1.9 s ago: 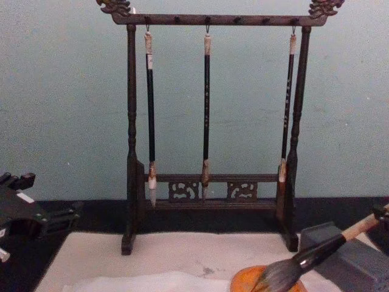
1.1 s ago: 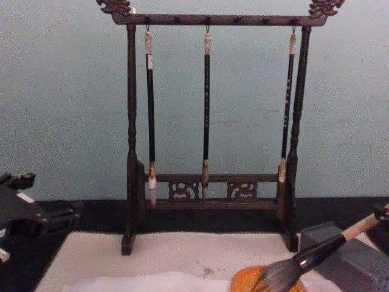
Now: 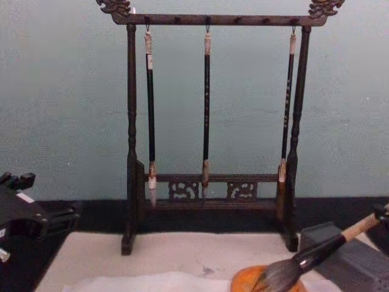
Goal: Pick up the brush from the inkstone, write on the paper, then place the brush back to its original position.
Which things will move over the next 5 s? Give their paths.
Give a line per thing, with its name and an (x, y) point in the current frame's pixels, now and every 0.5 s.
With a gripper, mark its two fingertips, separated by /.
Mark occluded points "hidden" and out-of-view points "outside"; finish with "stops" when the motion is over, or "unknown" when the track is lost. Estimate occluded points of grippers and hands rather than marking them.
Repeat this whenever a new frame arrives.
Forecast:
robot's right gripper: (376, 207)/outside (378, 202)/outside (380, 202)/outside (377, 198)/outside (364, 192)/outside (366, 190)/outside (361, 188)/(387, 226) (358, 190)/(384, 228) (356, 188)/(381, 226) (348, 187)/(372, 224) (346, 192)/(370, 229)

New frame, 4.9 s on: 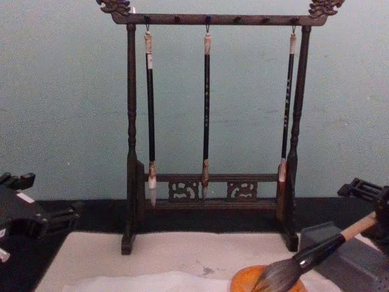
large calligraphy brush with wooden handle: (324, 249) (324, 249) (324, 249) (324, 249) (333, 251) (339, 248) (330, 224) (316, 190) (304, 176) (279, 172) (246, 187)
robot's right gripper: (346, 191)/(370, 228) (347, 191)/(371, 228) (348, 195)/(367, 224) (355, 204)/(362, 216) (361, 210)/(361, 211) (360, 208)/(361, 209) (349, 172)/(350, 173) (333, 125)/(334, 126) (303, 103)/(304, 103) (267, 95)/(269, 95) (226, 99)/(227, 99)

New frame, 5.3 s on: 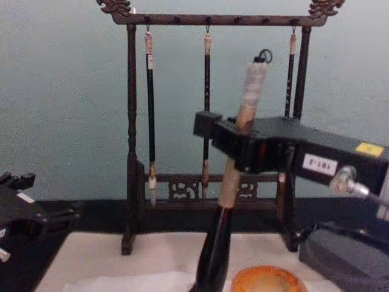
large calligraphy brush with wooden handle: (226, 206) (198, 238) (176, 244) (164, 249) (167, 249) (173, 244) (180, 236) (191, 226) (203, 217) (212, 204) (219, 183)
robot's right gripper: (199, 117)/(200, 116) (164, 147)/(166, 146) (143, 152)/(145, 151) (136, 158)/(137, 157) (140, 164)/(142, 164) (148, 162)/(149, 161) (156, 157)/(158, 157) (170, 151)/(172, 151) (184, 143)/(185, 143) (194, 136)/(196, 136) (203, 108)/(204, 108)

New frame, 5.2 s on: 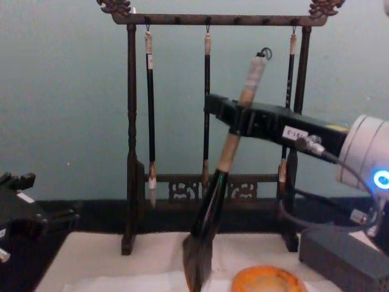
large calligraphy brush with wooden handle: (221, 175) (259, 171) (294, 186) (315, 201) (332, 211) (330, 222) (325, 227) (325, 231) (326, 236) (327, 239) (325, 241)
robot's right gripper: (211, 98)/(213, 98) (269, 98)/(270, 99) (316, 126)/(317, 127) (336, 157)/(337, 158) (358, 161)/(359, 162) (357, 176)/(358, 178) (351, 185)/(352, 186) (350, 190)/(351, 191) (354, 196)/(355, 197) (356, 201)/(357, 202) (353, 197)/(358, 203)

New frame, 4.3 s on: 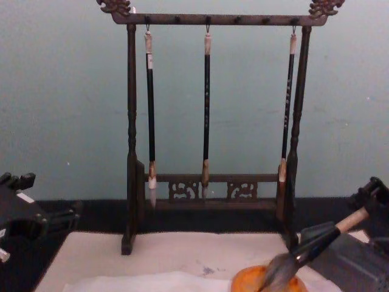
robot's right gripper: (356, 200)/(357, 201) (356, 200)/(357, 201) (348, 192)/(360, 208) (342, 184)/(366, 216) (342, 182)/(368, 220) (362, 189)/(388, 228) (381, 196)/outside (361, 186)/outside (336, 211)/(388, 202) stops

